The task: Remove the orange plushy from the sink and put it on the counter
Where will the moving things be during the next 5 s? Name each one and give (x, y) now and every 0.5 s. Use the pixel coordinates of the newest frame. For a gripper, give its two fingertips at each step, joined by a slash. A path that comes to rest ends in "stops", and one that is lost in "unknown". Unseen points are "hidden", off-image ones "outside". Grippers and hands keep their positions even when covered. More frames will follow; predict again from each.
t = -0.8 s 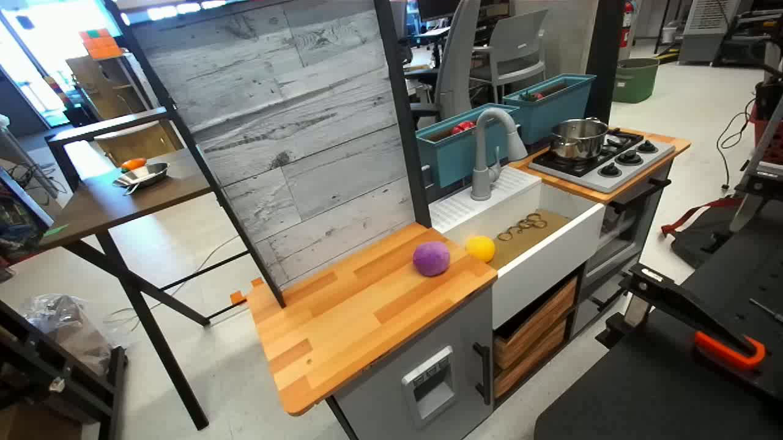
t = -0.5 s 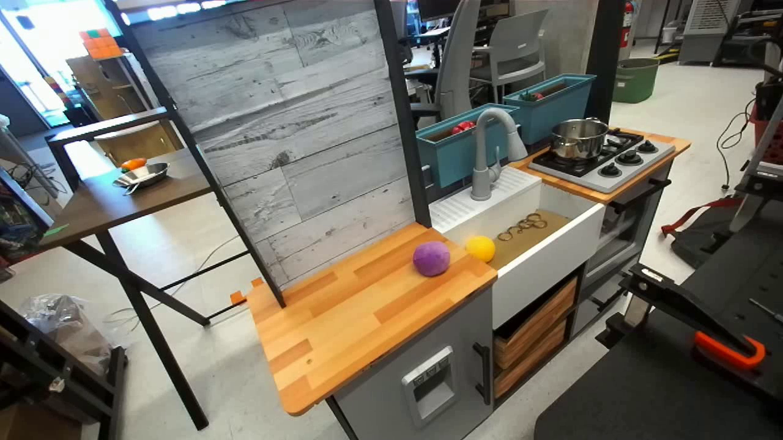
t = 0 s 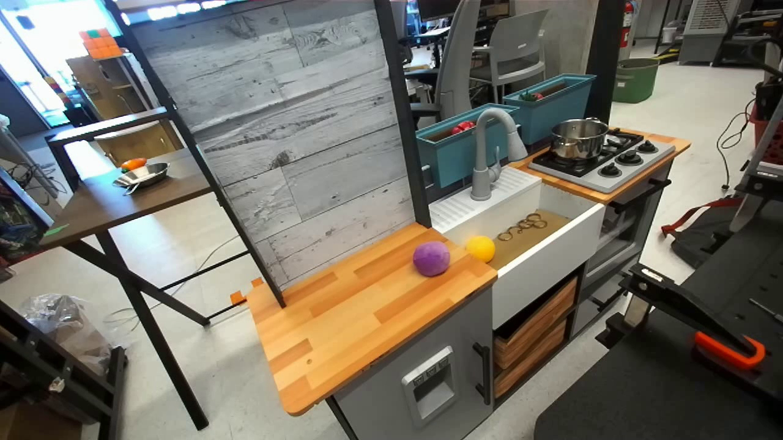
gripper: outside outside outside outside outside/(769, 5) (690, 99)/(631, 124) (616, 161)/(568, 181) (552, 223)/(508, 231) (516, 249)/(478, 252) (507, 256)/(471, 261) (490, 259)/(475, 262)

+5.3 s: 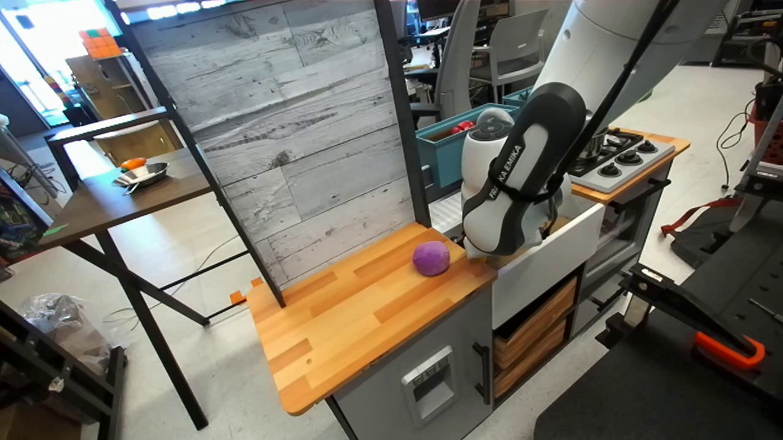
round orange plushy: hidden hidden (482, 231) (463, 230) (437, 229) (414, 241) (407, 290) hidden hidden hidden (365, 301)
gripper: (482, 261)/(477, 262) (479, 261)/(479, 261) (486, 249)/(486, 249) (481, 206)/(481, 206) (451, 202)/(451, 202) (418, 256)/(418, 256) (408, 311)/(408, 311) (383, 312)/(381, 312) (386, 304)/(356, 308) (403, 306)/(354, 319) (436, 304)/(387, 329)

